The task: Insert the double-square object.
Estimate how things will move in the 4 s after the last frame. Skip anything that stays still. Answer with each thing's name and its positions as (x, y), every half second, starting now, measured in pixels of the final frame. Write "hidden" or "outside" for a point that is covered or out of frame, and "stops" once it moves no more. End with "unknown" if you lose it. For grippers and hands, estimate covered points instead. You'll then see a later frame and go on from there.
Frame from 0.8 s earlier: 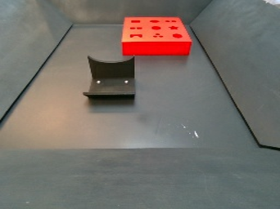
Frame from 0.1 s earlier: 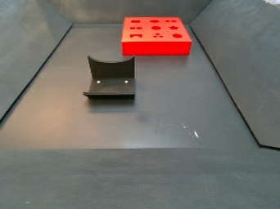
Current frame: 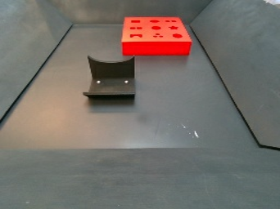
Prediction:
blue-grey double-square peg: hidden (125, 2) (124, 4) (129, 7) (134, 9) (138, 11) (138, 11) (137, 11) (136, 15)

